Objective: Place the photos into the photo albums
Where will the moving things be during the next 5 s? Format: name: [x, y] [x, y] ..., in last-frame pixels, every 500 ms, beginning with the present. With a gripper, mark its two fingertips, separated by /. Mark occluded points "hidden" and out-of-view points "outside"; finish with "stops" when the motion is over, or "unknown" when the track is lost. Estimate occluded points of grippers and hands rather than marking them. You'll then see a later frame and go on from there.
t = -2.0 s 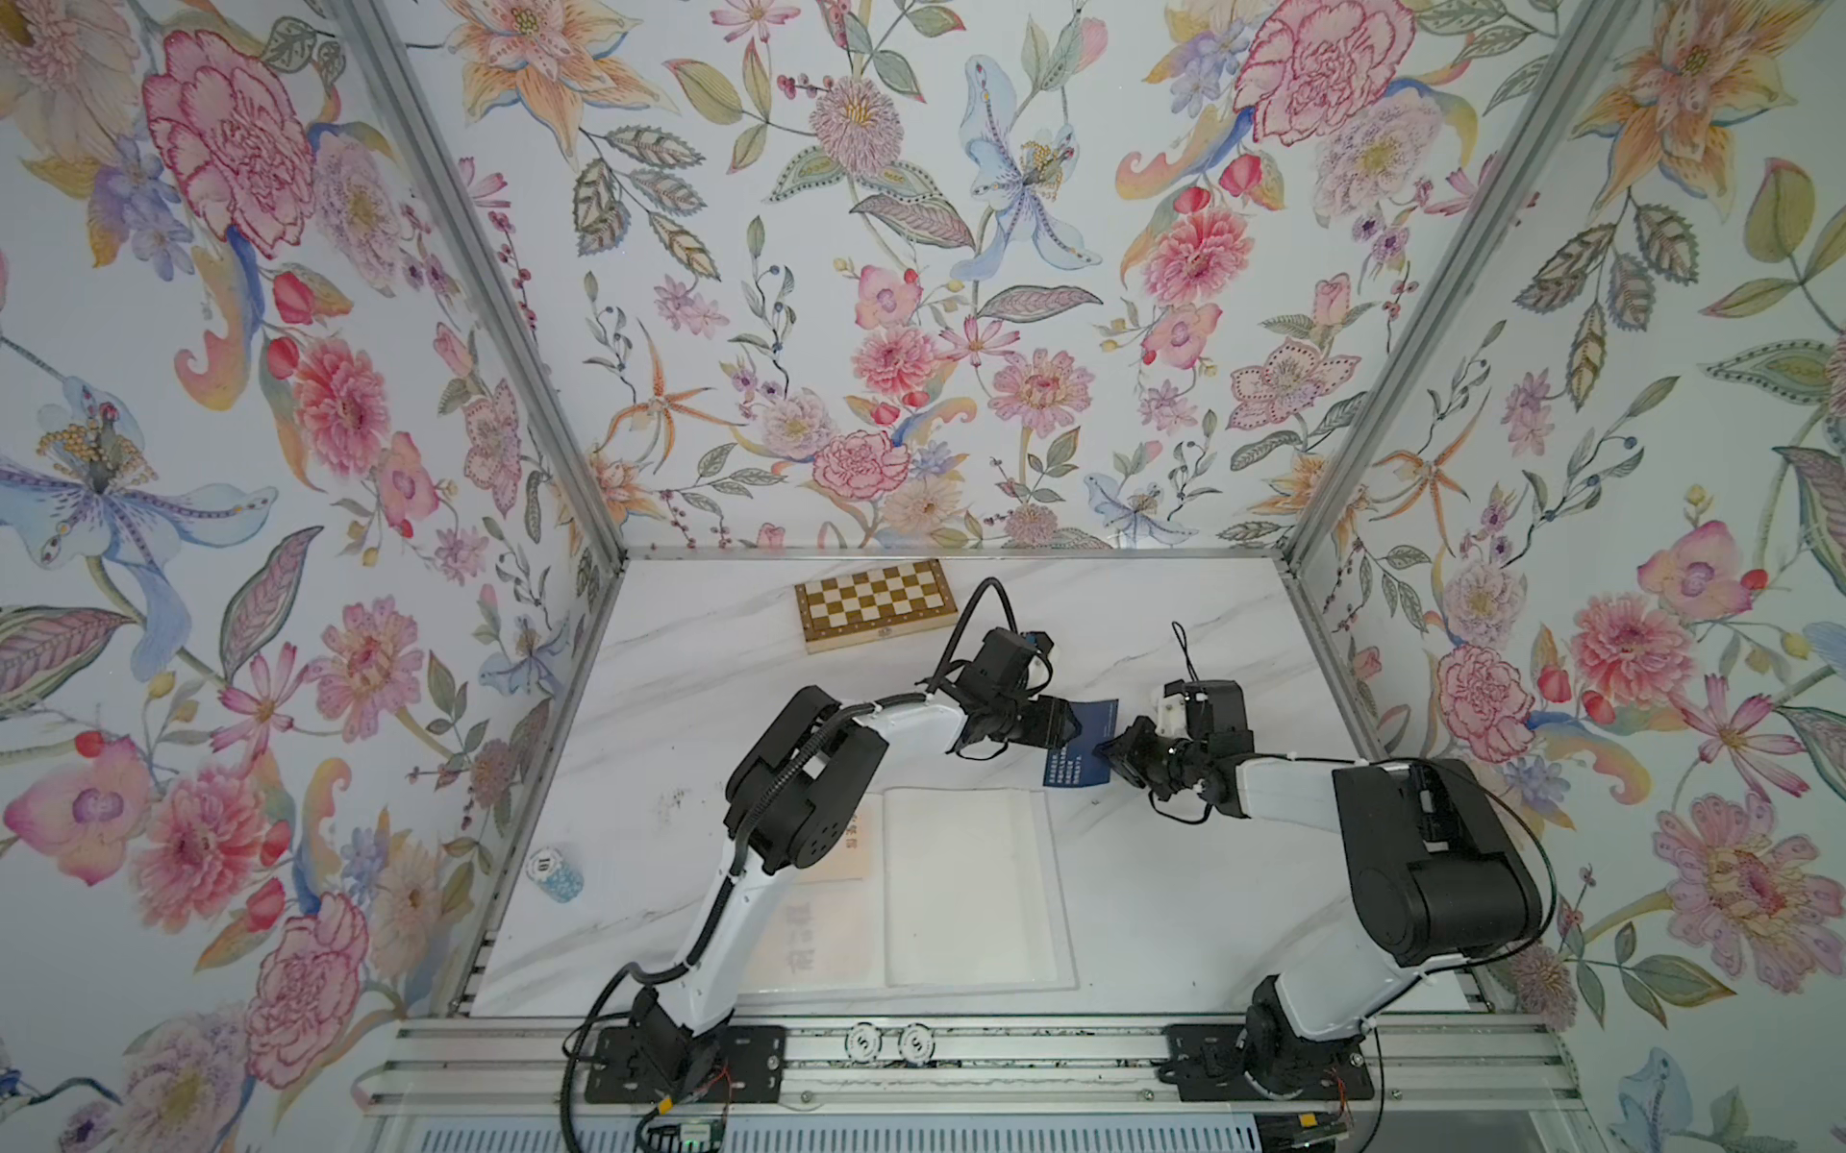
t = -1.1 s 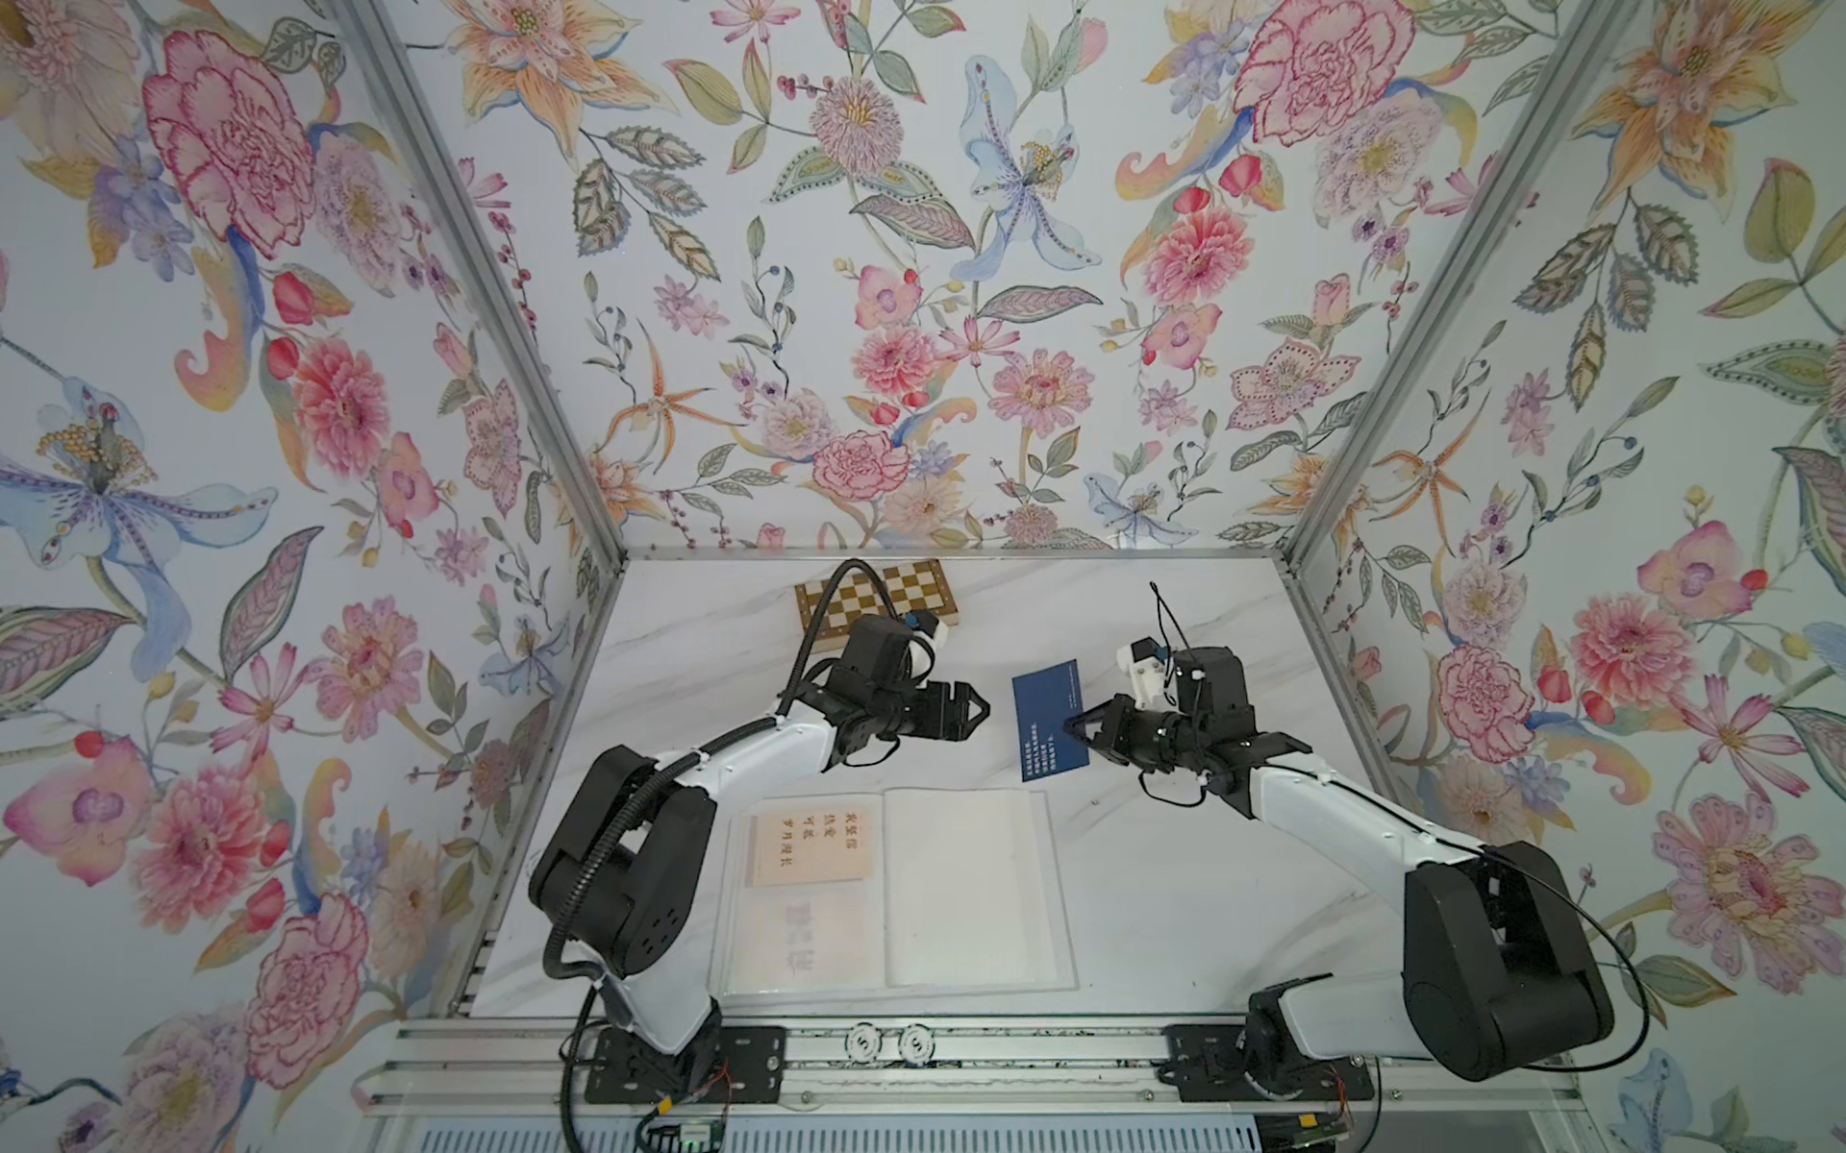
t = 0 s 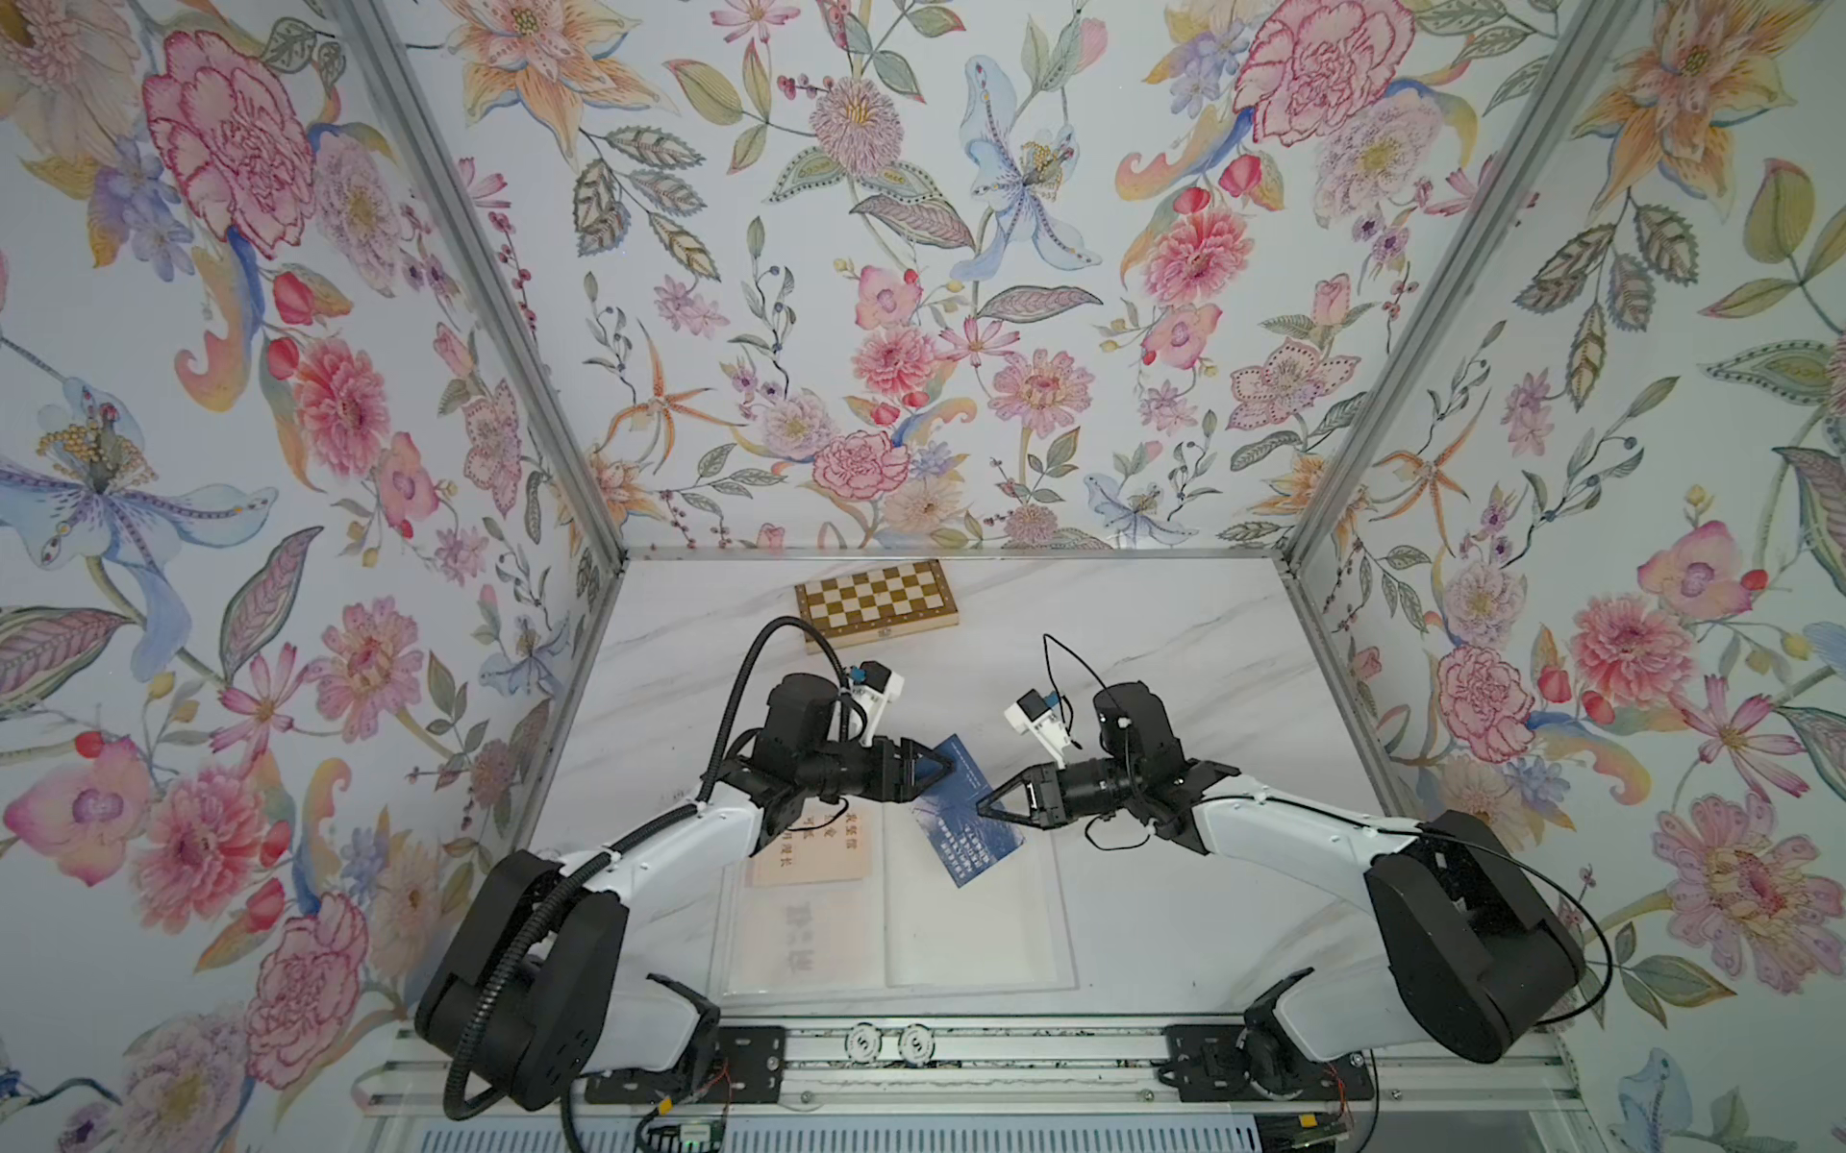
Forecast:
dark blue photo card: [963, 810] [959, 809] [956, 807] [952, 802] [915, 776] [901, 758] [897, 749] [899, 749] [910, 743] [936, 753] [944, 812]
robot's left gripper: [921, 761]/[951, 765] [927, 767]/[944, 770] [934, 770]/[938, 770] [934, 768]/[934, 768] [890, 740]/[890, 740] [868, 725]/[868, 725] [868, 725]/[868, 725] [868, 727]/[868, 727] [861, 746]/[869, 737] [833, 764]/[851, 751] [804, 794]/[828, 784]
robot's right gripper: [978, 809]/[978, 809] [974, 812]/[974, 812] [969, 807]/[970, 807] [970, 799]/[978, 799] [988, 777]/[998, 780] [957, 776]/[969, 783] [926, 765]/[934, 773] [925, 754]/[927, 756] [929, 748]/[929, 748] [967, 746]/[967, 747] [969, 816]/[969, 816]

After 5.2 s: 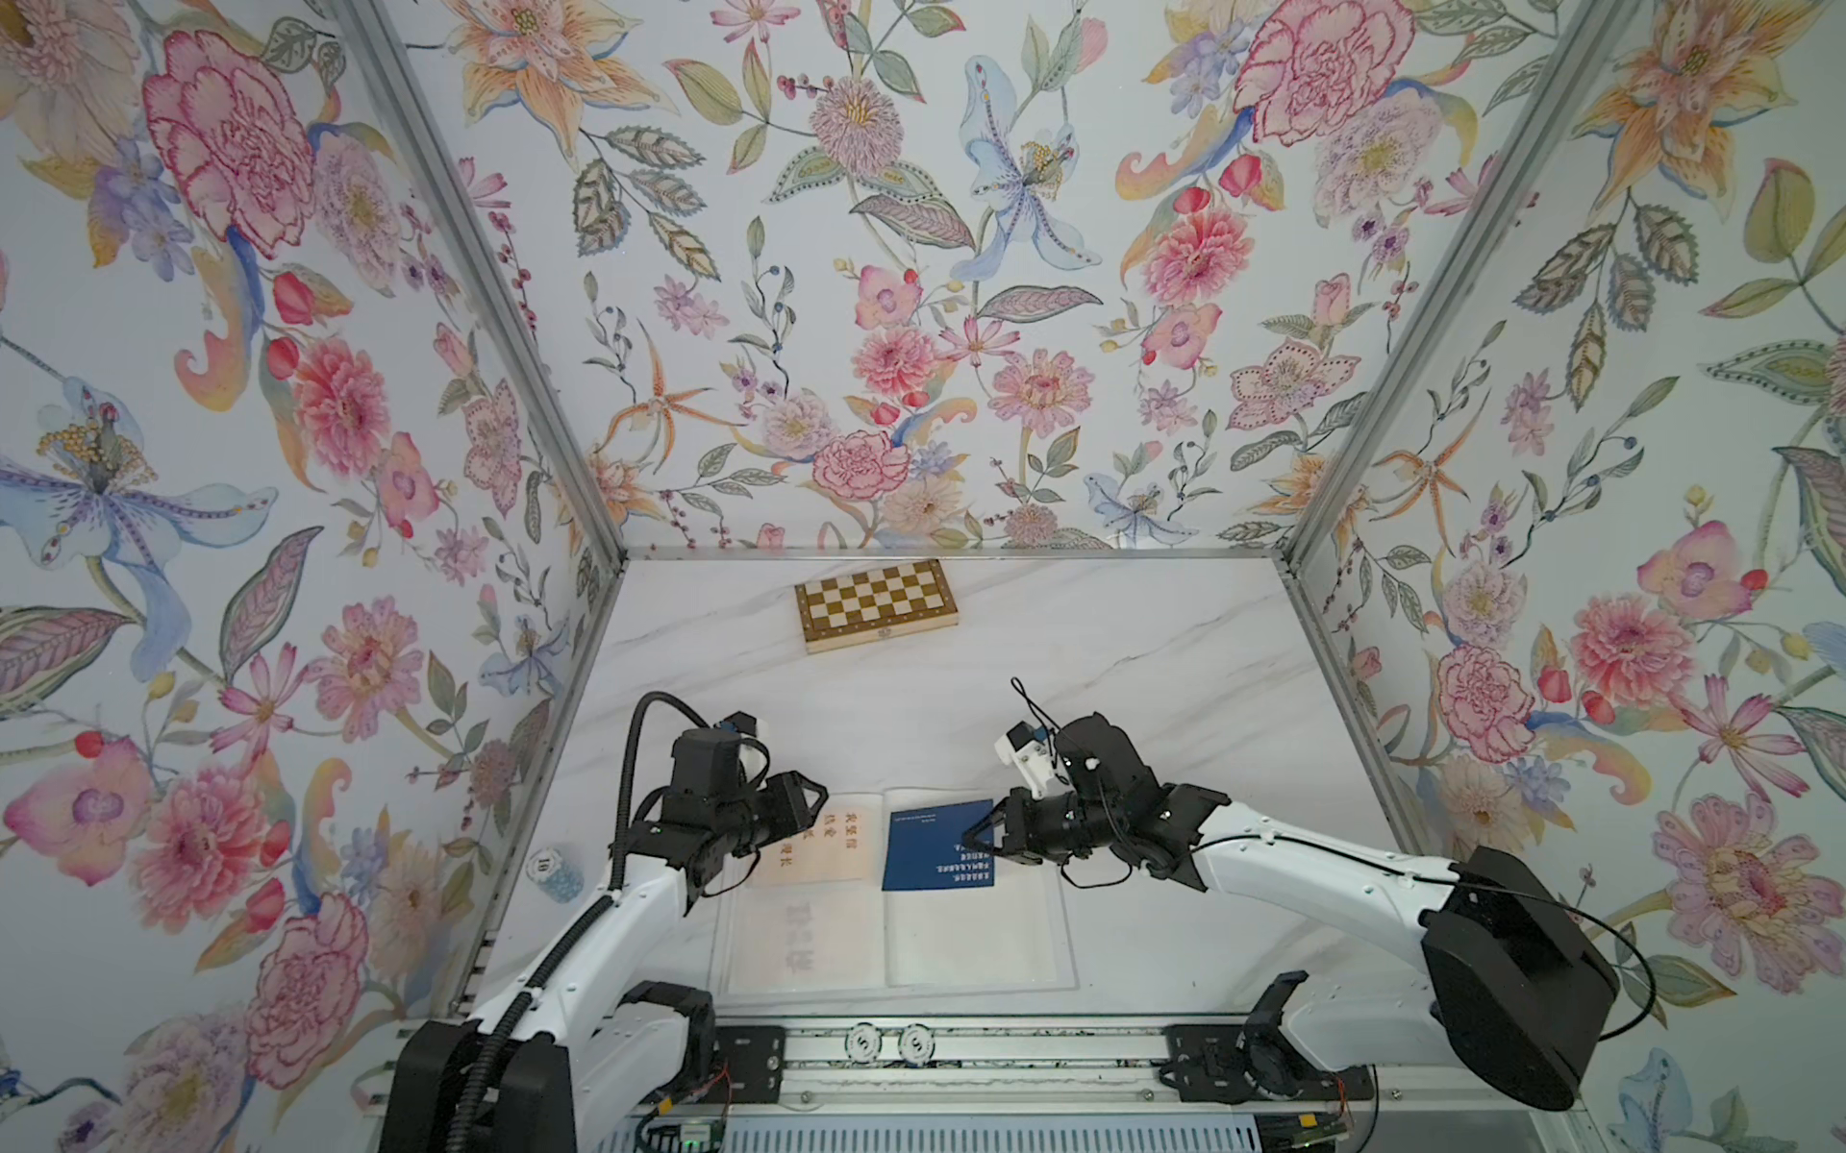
dark blue photo card: [940, 845] [929, 885] [926, 891] [923, 896] [917, 911] [920, 915] [919, 926] [908, 928] [894, 928] [894, 928] [877, 931]
robot's left gripper: [801, 803]/[825, 793] [775, 821]/[804, 814] [758, 835]/[789, 829] [753, 832]/[785, 825] [747, 832]/[779, 824] [745, 829]/[777, 821] [745, 829]/[777, 822] [743, 831]/[775, 824] [732, 838]/[772, 828] stops
robot's right gripper: [964, 840]/[964, 840] [948, 878]/[949, 878] [945, 894]/[945, 894] [938, 889]/[938, 889] [933, 899]/[934, 899] [934, 902]/[935, 901] [944, 913]/[944, 913] [937, 913]/[937, 913] [911, 918]/[928, 915] [925, 915]/[947, 913] [917, 925]/[932, 922]

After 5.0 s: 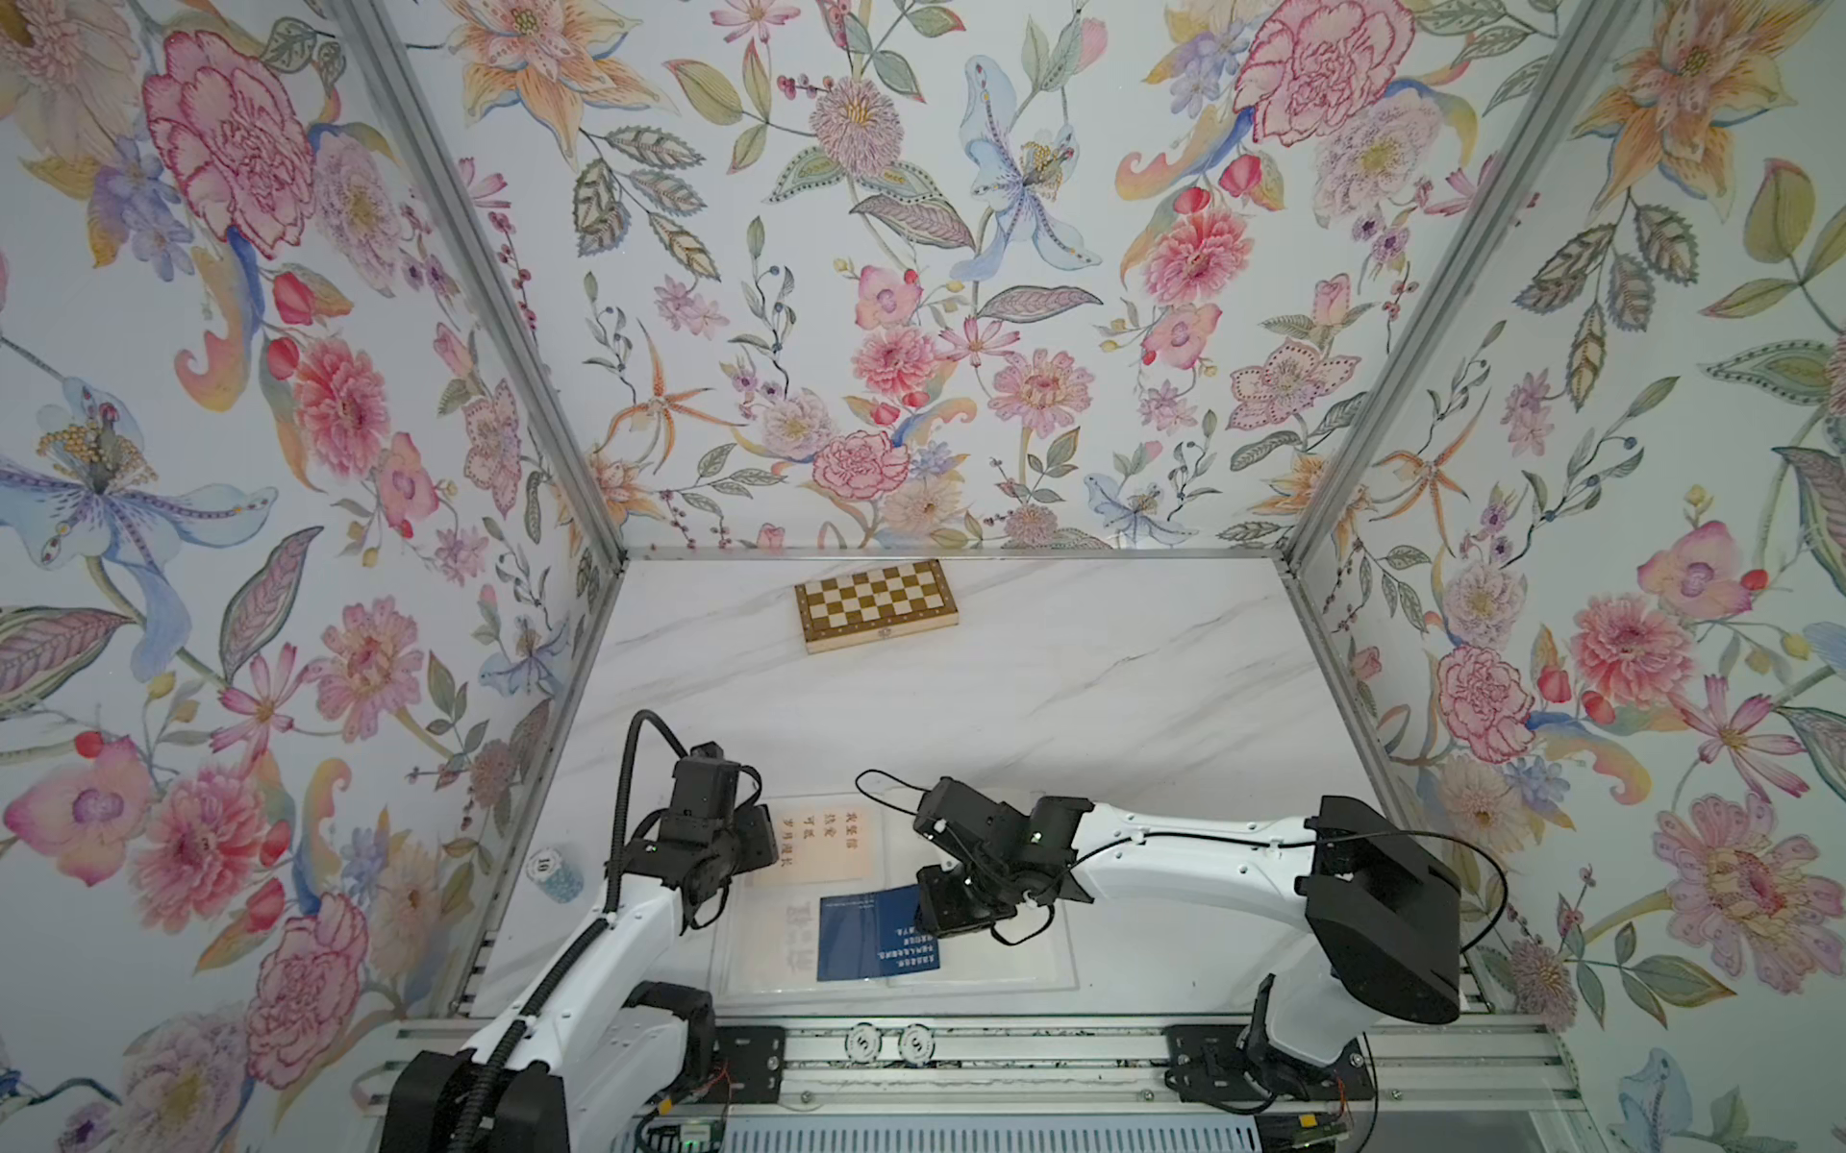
dark blue photo card: [877, 931] [842, 940] [829, 939] [815, 938] [805, 937] [805, 937] [805, 937] [805, 937] [805, 937] [816, 920] [859, 894]
pale pink photo album: [891, 891] [891, 891] [891, 891] [891, 891] [891, 891] [891, 891] [891, 891] [891, 891] [891, 891] [901, 875] [937, 853]
peach photo card with red print: [813, 845] [813, 845] [813, 845] [813, 845] [813, 845] [813, 845] [813, 845] [813, 845] [813, 845] [826, 829] [862, 807]
robot's left gripper: [730, 840]/[769, 829] [729, 842]/[768, 831] [730, 845]/[769, 833] [730, 848]/[769, 836] [720, 857]/[762, 842] [723, 854]/[764, 836] [724, 852]/[765, 834] [728, 851]/[768, 833] [733, 848]/[774, 831] [746, 834]/[788, 821] [787, 813]/[829, 804]
robot's right gripper: [917, 925]/[932, 922] [885, 934]/[898, 930] [865, 942]/[882, 938] [849, 936]/[868, 933] [843, 934]/[865, 930] [874, 927]/[901, 921] [970, 853]/[1002, 853] [1021, 867]/[1064, 870] [1018, 867]/[1059, 871] [1025, 848]/[1065, 857] [1060, 818]/[1099, 833]

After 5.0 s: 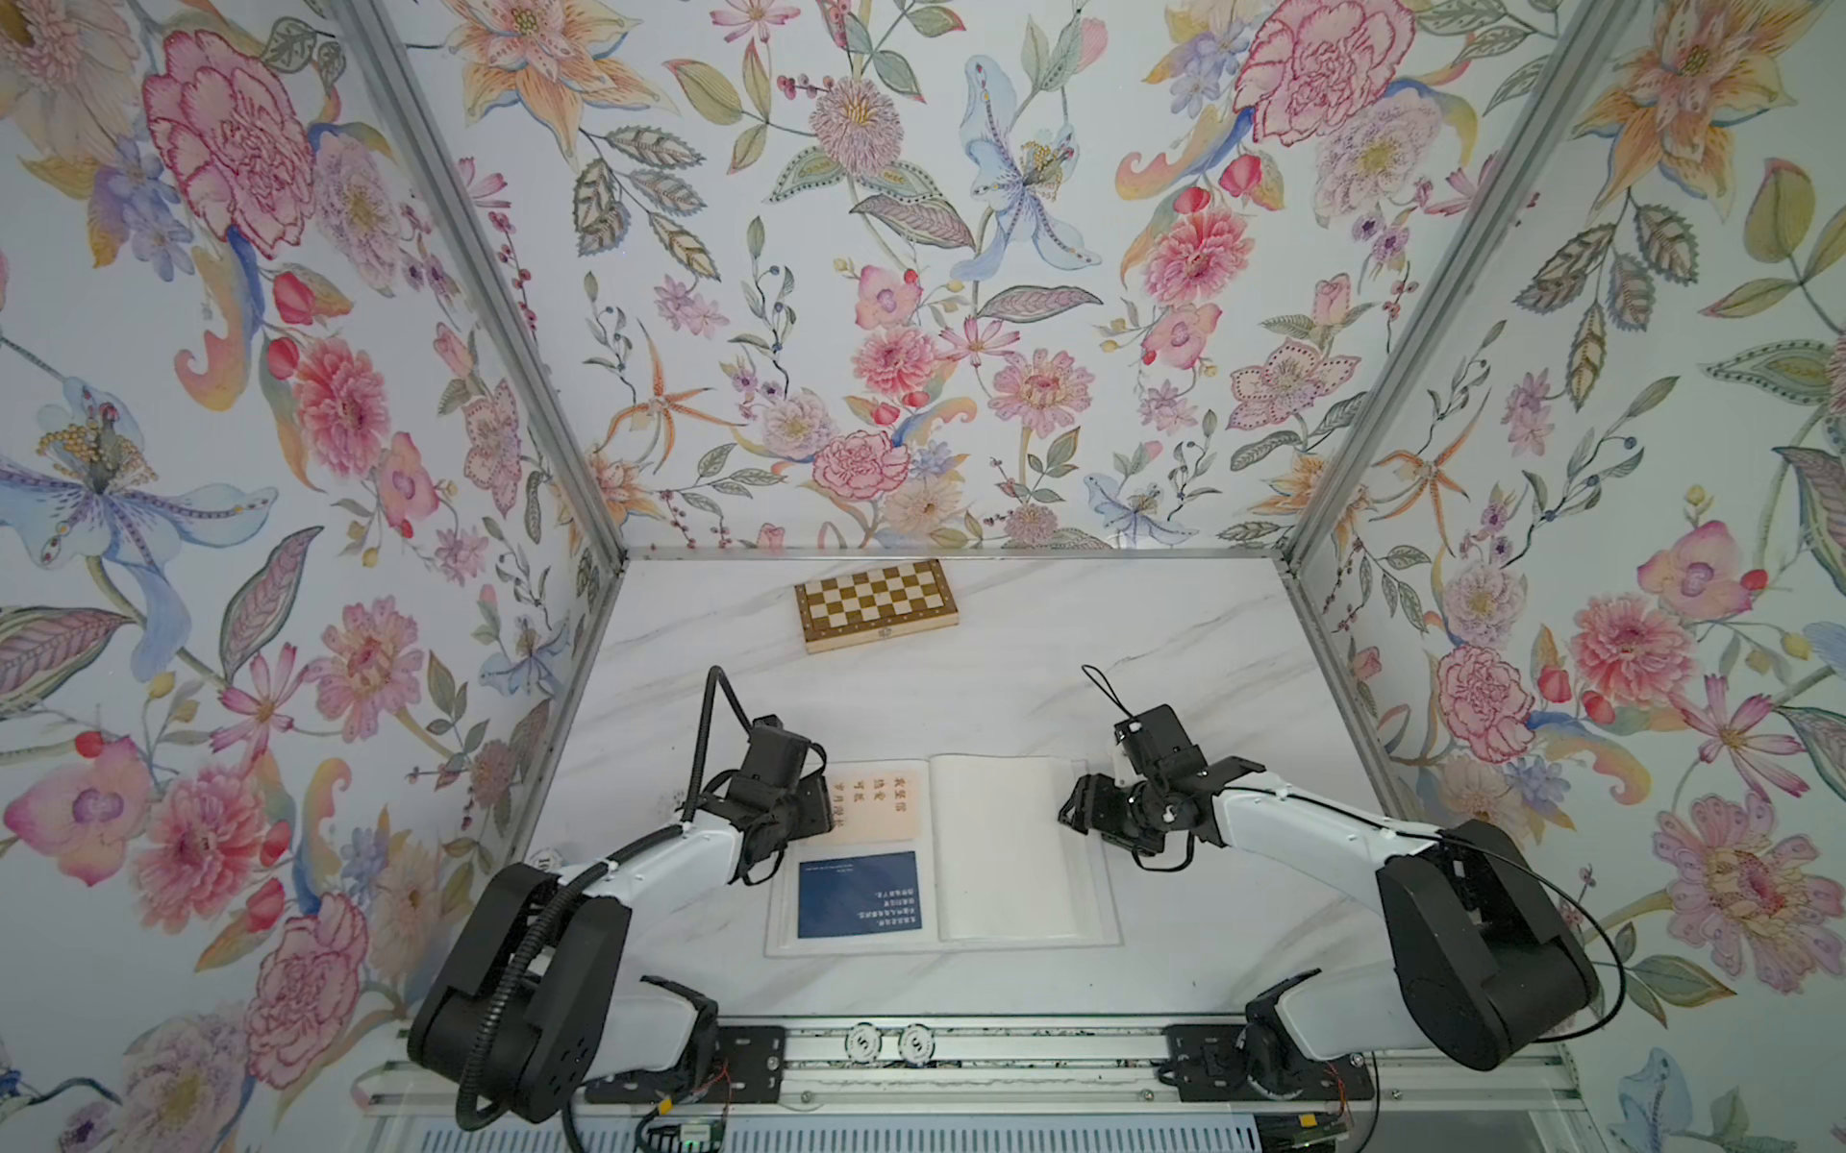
dark blue photo card: [859, 894] [886, 896] [888, 896] [888, 896] [888, 896] [888, 896] [888, 896] [888, 894] [888, 889] [899, 883] [912, 876]
pale pink photo album: [937, 853] [966, 856] [966, 856] [966, 856] [966, 856] [966, 856] [966, 856] [966, 853] [966, 848] [971, 839] [978, 829]
peach photo card with red print: [862, 807] [888, 807] [888, 807] [888, 807] [888, 807] [888, 807] [888, 807] [889, 805] [891, 802] [900, 796] [910, 790]
robot's left gripper: [787, 813]/[829, 804] [812, 811]/[853, 804] [802, 822]/[851, 813] [802, 837]/[852, 832] [804, 840]/[852, 836] [810, 845]/[854, 842] [812, 845]/[856, 842] [812, 845]/[856, 842] [813, 840]/[857, 838] [814, 836]/[857, 833] [827, 827]/[869, 826]
robot's right gripper: [1060, 818]/[1099, 833] [1087, 821]/[1128, 836] [1100, 835]/[1143, 849] [1103, 893]/[1151, 907] [1106, 919]/[1154, 933] [1103, 925]/[1152, 939] [1099, 928]/[1149, 940] [1098, 927]/[1149, 938] [1099, 919]/[1150, 930] [1098, 892]/[1150, 901] [1075, 843]/[1124, 850]

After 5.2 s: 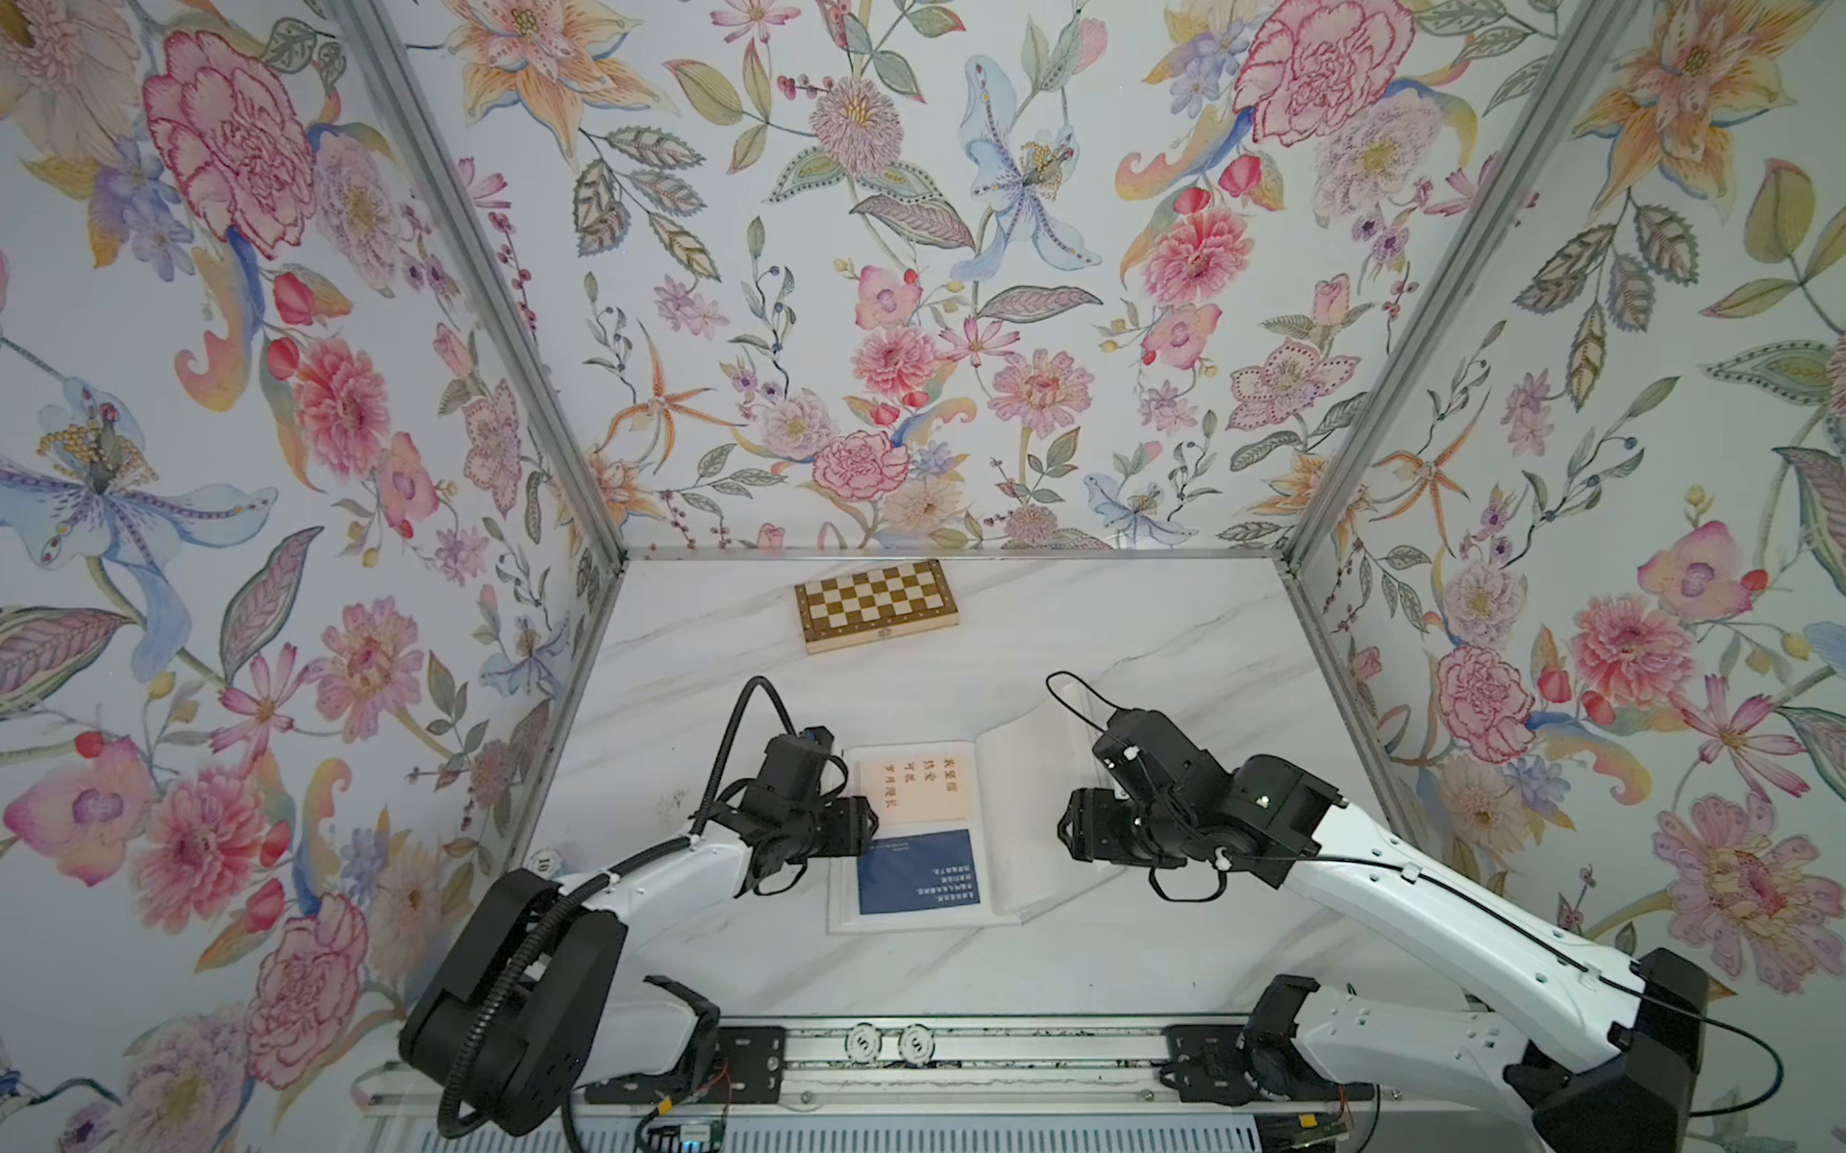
dark blue photo card: [917, 873] [949, 861] [973, 859] [975, 859] hidden hidden hidden hidden hidden hidden hidden
peach photo card with red print: [914, 787] [946, 778] [970, 778] [972, 778] hidden hidden hidden hidden hidden hidden hidden
robot's left gripper: [836, 827]/[878, 826] [873, 811]/[913, 811] [896, 811]/[936, 813] [896, 817]/[936, 819] [848, 800]/[890, 799] [817, 797]/[868, 796] [798, 792]/[864, 790] [780, 742]/[846, 735] [737, 695]/[805, 684] [702, 677]/[775, 677] [671, 690]/[744, 695]
robot's right gripper: [1060, 831]/[1109, 836] [1035, 808]/[1077, 809] [1017, 801]/[1050, 800] [982, 800]/[1015, 798] [941, 801]/[982, 798] [960, 774]/[1004, 775] [1039, 742]/[1085, 750] [1124, 705]/[1184, 729] [1157, 695]/[1224, 716] [1165, 698]/[1234, 714] [1164, 708]/[1238, 715]

